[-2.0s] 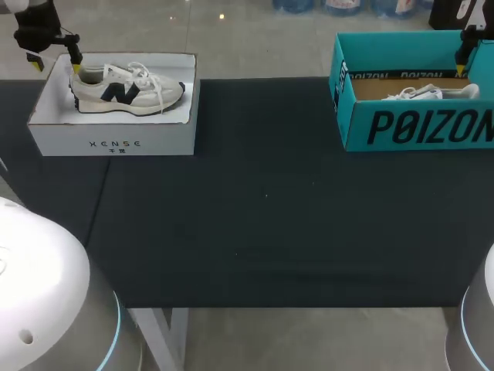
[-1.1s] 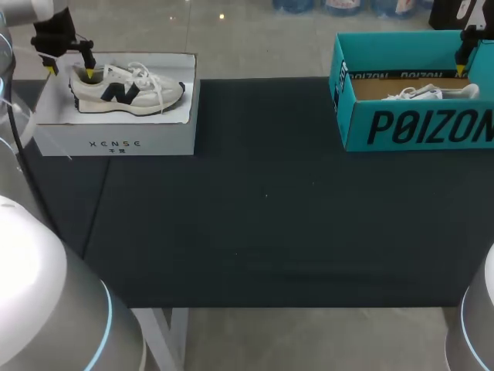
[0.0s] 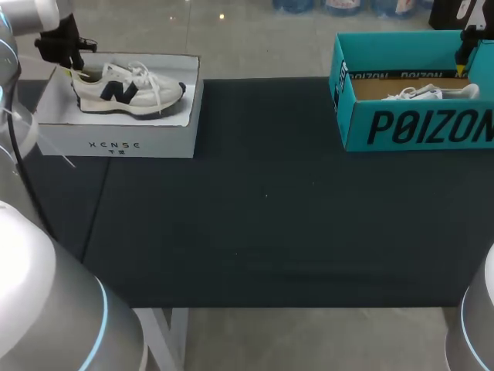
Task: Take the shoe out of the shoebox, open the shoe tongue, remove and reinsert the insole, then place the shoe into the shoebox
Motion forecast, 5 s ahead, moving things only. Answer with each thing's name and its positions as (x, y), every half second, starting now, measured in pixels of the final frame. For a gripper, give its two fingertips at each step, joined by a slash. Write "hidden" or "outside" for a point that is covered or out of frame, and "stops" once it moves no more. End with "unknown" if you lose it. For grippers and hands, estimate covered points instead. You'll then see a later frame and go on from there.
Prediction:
white sneaker with black logo: (127, 91) (134, 67) (168, 54) (235, 97) (280, 153) (303, 186) (313, 199) (313, 206) stops
black insole with white logo: hidden hidden hidden hidden hidden (304, 192) (312, 202) (313, 208) stops
robot's left gripper: (77, 77)/(74, 76) (73, 54)/(69, 53) (113, 38)/(109, 38) (177, 77)/(172, 77) (217, 130)/(213, 129) (241, 163)/(237, 162) (252, 180)/(248, 179) (255, 188)/(251, 187) (266, 190)/(247, 190) (252, 136)/(214, 148) (221, 133)/(184, 154)

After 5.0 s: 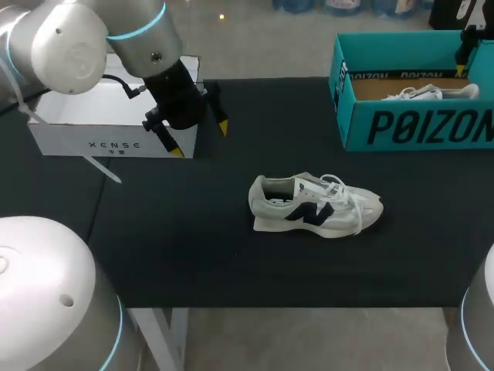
robot's left gripper: (220, 134)/(184, 155) (216, 135)/(182, 159) (214, 135)/(183, 164) (202, 161)/(182, 200) (206, 172)/(193, 211) (213, 178)/(201, 214) (217, 185)/(208, 219) (233, 190)/(225, 222) (251, 190)/(243, 222) (262, 195)/(254, 227) (264, 197)/(258, 228)

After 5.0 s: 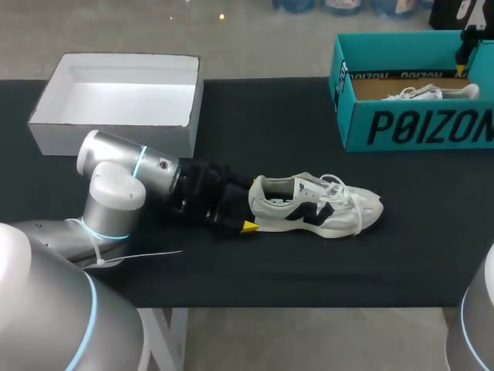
robot's right gripper: (459, 74)/outside (459, 74)/outside (459, 74)/outside (451, 80)/(490, 81) (397, 122)/(439, 122) (377, 141)/(419, 137) (376, 143)/(418, 139) (340, 175)/(384, 173) (303, 188)/(346, 186) (284, 195)/(324, 192) (287, 199)/(325, 195)

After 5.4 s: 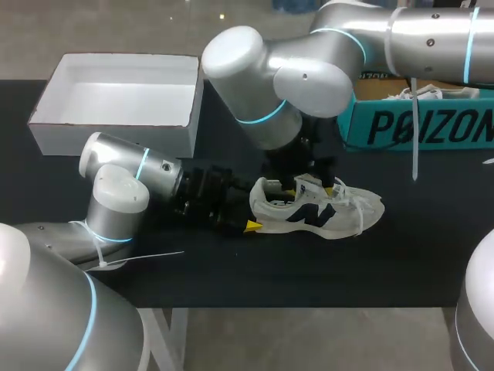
robot's right gripper: (299, 196)/(328, 194) (335, 188)/(338, 188) (317, 193)/(342, 193) (331, 189)/(334, 189) (351, 190)/(353, 191) (333, 179)/(364, 184) (309, 180)/(350, 174) (312, 198)/(342, 174) (318, 205)/(329, 170) (297, 196)/(300, 182) (300, 187)/(300, 187)

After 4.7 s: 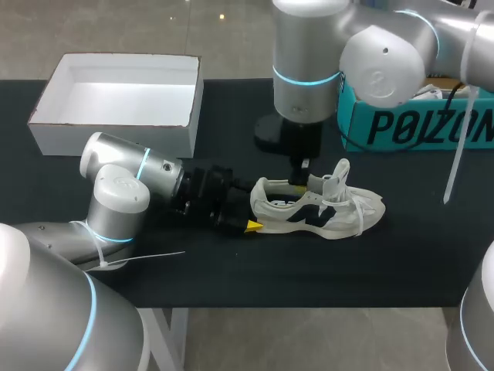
robot's right gripper: (301, 193)/(302, 190) (304, 185)/(304, 185) (307, 188)/(307, 188) (303, 195)/(303, 195) (305, 196)/(305, 196) (303, 204)/(306, 194) (305, 215)/(308, 205) (305, 213)/(305, 212) (303, 211)/(304, 210) (302, 196)/(302, 196) (315, 187)/(315, 187)

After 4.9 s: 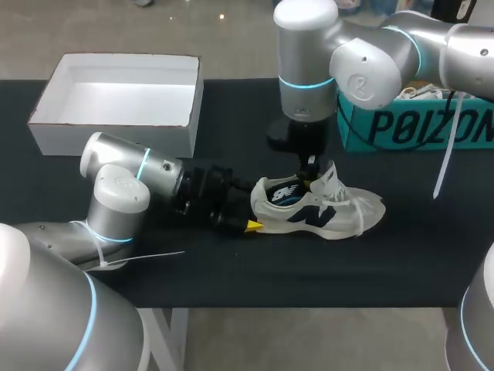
black insole with white logo: (316, 203) (319, 193) (302, 193) (287, 167) (287, 147) (287, 98) (299, 80) (298, 81) (295, 83) (301, 89) (310, 95)
robot's right gripper: (311, 188)/(311, 188) (321, 183)/(321, 182) (299, 183)/(299, 182) (276, 151)/(277, 151) (285, 138)/(286, 138) (283, 82)/(283, 82) (299, 66)/(299, 65) (299, 66)/(299, 66) (299, 63)/(300, 63) (301, 80)/(301, 79) (320, 71)/(320, 71)

